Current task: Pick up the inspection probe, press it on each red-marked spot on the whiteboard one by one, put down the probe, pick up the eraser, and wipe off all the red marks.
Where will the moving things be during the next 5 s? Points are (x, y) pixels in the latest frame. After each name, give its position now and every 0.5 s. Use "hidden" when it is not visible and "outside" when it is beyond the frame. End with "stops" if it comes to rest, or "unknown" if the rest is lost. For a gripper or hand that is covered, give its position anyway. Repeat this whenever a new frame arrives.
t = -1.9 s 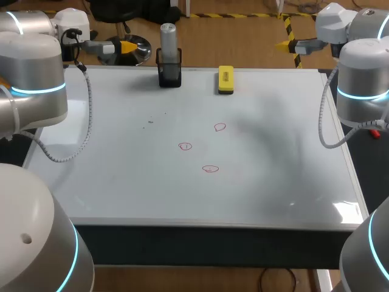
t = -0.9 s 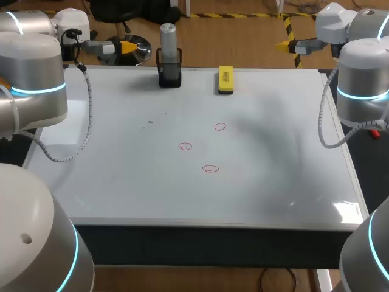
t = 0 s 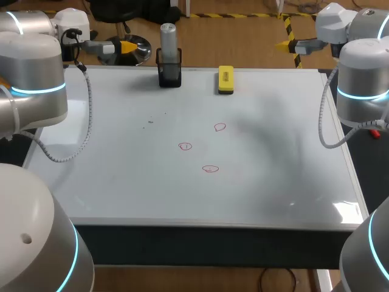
robot's left gripper: (114, 39) (116, 35) (121, 21) (133, 16) (145, 20) (155, 28) (161, 35) (164, 40) (172, 42) (176, 44) (177, 45)

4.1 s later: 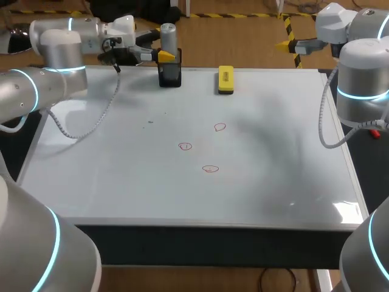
gray cylindrical probe: (170, 52) (169, 52) (169, 52) (168, 51) (166, 45) (163, 37) (159, 27) (151, 20) (139, 20) (124, 30) (115, 42)
robot's left gripper: (173, 42) (176, 45) (177, 45) (175, 43) (175, 40) (171, 29) (169, 18) (165, 7) (144, 10) (130, 22) (121, 35)

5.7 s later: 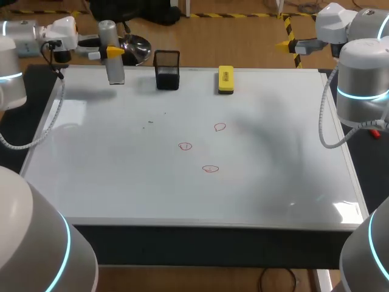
robot's right gripper: (295, 33) (295, 33) (295, 33) (288, 31) (270, 33) (257, 43) (250, 54) (243, 58) (241, 65) (245, 63) (238, 67)

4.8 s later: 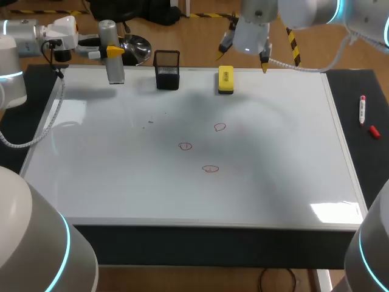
yellow whiteboard eraser: (226, 80) (226, 80) (226, 80) (226, 80) (226, 80) (226, 80) (226, 79) (233, 71) (248, 63) (264, 61) (283, 79)
robot's right gripper: (241, 66) (231, 67) (226, 69) (225, 75) (225, 79) (224, 79) (226, 77) (233, 68) (250, 60) (269, 60) (288, 78)

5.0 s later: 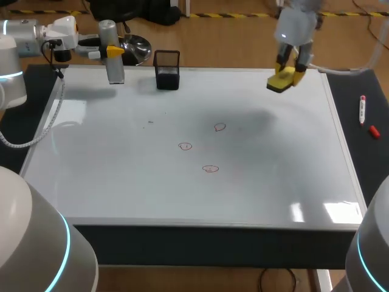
gray cylindrical probe: (112, 52) (112, 52) (112, 52) (112, 52) (112, 52) (112, 52) (112, 52) (112, 52) (121, 58) (136, 69) (155, 86)
yellow whiteboard eraser: (283, 79) (299, 92) (303, 93) (306, 93) (306, 88) stops
robot's left gripper: (119, 43) (119, 43) (119, 43) (119, 43) (119, 43) (119, 43) (119, 43) (119, 43) (126, 48) (145, 61) (163, 79)
robot's right gripper: (288, 78) (305, 89) (309, 92) (314, 91) (313, 86) stops

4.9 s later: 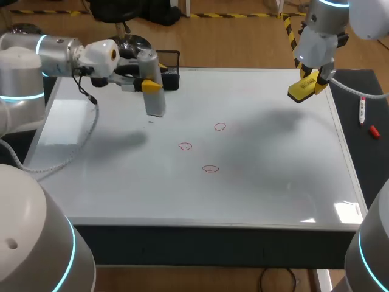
gray cylindrical probe: (152, 83) (168, 100) (178, 109) (185, 115) (187, 118) (187, 120) (187, 120) (186, 117) (176, 104) (159, 83) (143, 66)
robot's left gripper: (160, 76) (177, 93) (187, 103) (195, 108) (196, 111) (196, 113) (196, 113) (195, 113) (188, 97) (166, 73) (151, 58)

